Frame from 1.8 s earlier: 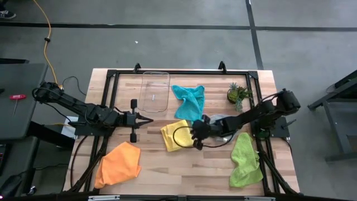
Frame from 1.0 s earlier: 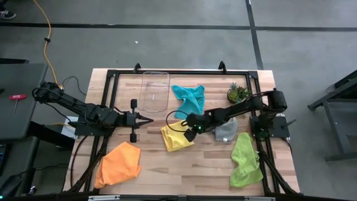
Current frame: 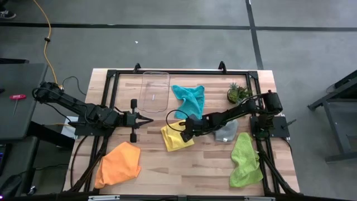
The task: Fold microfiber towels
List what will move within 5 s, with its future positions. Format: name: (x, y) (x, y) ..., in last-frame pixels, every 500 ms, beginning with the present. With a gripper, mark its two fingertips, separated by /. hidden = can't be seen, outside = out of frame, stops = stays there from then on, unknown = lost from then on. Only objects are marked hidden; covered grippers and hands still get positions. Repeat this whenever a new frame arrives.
yellow microfiber towel: (177, 136) (178, 136) (178, 125) (179, 115) (173, 97) (158, 82) (154, 83) (154, 88) (161, 84) (179, 84) (200, 91)
robot's left gripper: (154, 121)/(154, 121) (154, 121)/(154, 121) (146, 110)/(146, 110) (134, 120)/(134, 120) stops
robot's right gripper: (183, 136)/(190, 133) (188, 134)/(190, 132) (192, 131)/(192, 131) (184, 120)/(184, 120) (177, 86)/(177, 86) (161, 75)/(161, 75) (156, 79)/(156, 79) (154, 81)/(154, 81) (164, 78)/(164, 78) (185, 70)/(185, 70) (207, 82)/(207, 82)

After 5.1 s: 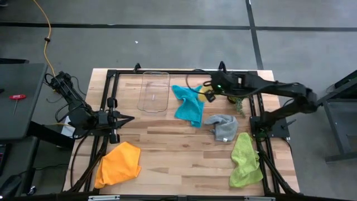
yellow microfiber towel: (205, 93) (208, 98) (206, 99) (200, 92) (193, 74) (193, 88) (183, 113) (190, 101) (194, 94) (197, 89) (200, 86)
teal microfiber towel: (190, 104) (190, 104) (190, 104) (190, 104) (190, 104) (188, 107) (183, 133) (182, 136) stops
robot's right gripper: (212, 85)/(212, 85) (214, 89)/(214, 89) (214, 92)/(214, 92) (207, 80)/(207, 80) (200, 73)/(200, 73) (191, 100)/(191, 100) (181, 128)/(181, 128) (197, 95)/(197, 95) (193, 71)/(193, 71) (203, 91)/(203, 91) (211, 87)/(211, 87)

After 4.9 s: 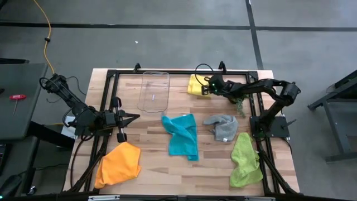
robot's left gripper: (140, 116)/(140, 116) (140, 116)/(140, 116) (140, 116)/(140, 116) (140, 116)/(140, 116) (141, 115)/(141, 115) (141, 115)/(141, 115) (141, 115)/(141, 115) (141, 115)/(141, 116) (141, 115)/(141, 115) (157, 124)/(157, 127) (171, 147)/(167, 157)
robot's right gripper: (210, 87)/(210, 87) (210, 87)/(211, 87) (205, 76)/(210, 75) (206, 84)/(206, 84) (199, 86)/(199, 86) (195, 93)/(195, 93) (198, 85)/(198, 85) (199, 98)/(199, 98) stops

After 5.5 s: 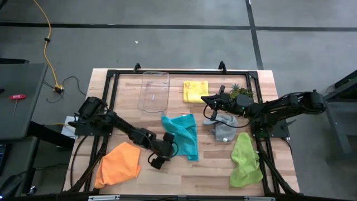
teal microfiber towel: (182, 136) (181, 136) (180, 136) (178, 136) (178, 136) (177, 136) (177, 136) (177, 138) (176, 140) (176, 147) (178, 155)
robot's left gripper: (173, 151)/(170, 159) (171, 153)/(171, 153) (170, 144)/(170, 144) (164, 137)/(164, 137) (161, 139)/(161, 139) (161, 140)/(161, 140) (160, 141)/(160, 141) (160, 141)/(160, 141) (155, 147)/(155, 147) (156, 149)/(156, 149) (151, 171)/(151, 171)
robot's right gripper: (200, 97)/(200, 97) (201, 97)/(201, 97) (200, 98)/(200, 98) (194, 123)/(193, 117) (198, 140)/(196, 132) (196, 158)/(194, 150) (193, 164)/(190, 157) (194, 161)/(194, 160) (199, 163)/(199, 162) (203, 159)/(203, 159) (208, 177)/(208, 177)

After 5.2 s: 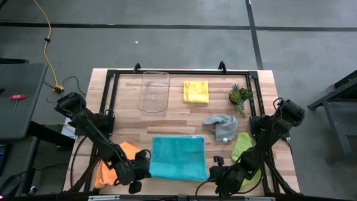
robot's left gripper: (151, 178)/(151, 178) (155, 175)/(155, 175) (155, 155)/(155, 155) (154, 150)/(154, 150) (154, 149)/(154, 149) (155, 144)/(155, 145) (155, 143)/(155, 145) (153, 139)/(155, 145) (155, 149)/(154, 156) (156, 151)/(153, 158) (152, 144)/(149, 151)
robot's right gripper: (208, 182)/(208, 182) (204, 174)/(204, 174) (204, 159)/(204, 159) (206, 151)/(206, 151) (204, 147)/(204, 147) (204, 146)/(204, 146) (204, 146)/(204, 146) (203, 145)/(206, 139) (210, 151)/(214, 145) (209, 152)/(214, 147) (204, 152)/(208, 148)

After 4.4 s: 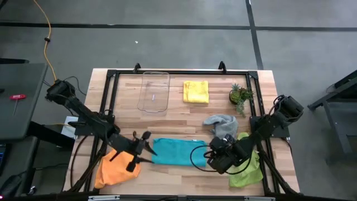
teal microfiber towel: (178, 152) (178, 152) (178, 152) (178, 152) (178, 152) (178, 152) (178, 152) (178, 152) (179, 152) (192, 151) (186, 151)
robot's left gripper: (157, 155)/(154, 162) (152, 144)/(149, 151) stops
robot's right gripper: (210, 152)/(214, 146) (205, 150)/(210, 146) (204, 154)/(209, 151) (203, 154)/(208, 150) (203, 154)/(208, 150) (198, 157)/(203, 153) (200, 155)/(205, 151) (199, 157)/(204, 153) (205, 152)/(205, 152) (217, 149)/(217, 149) (205, 153)/(205, 153)

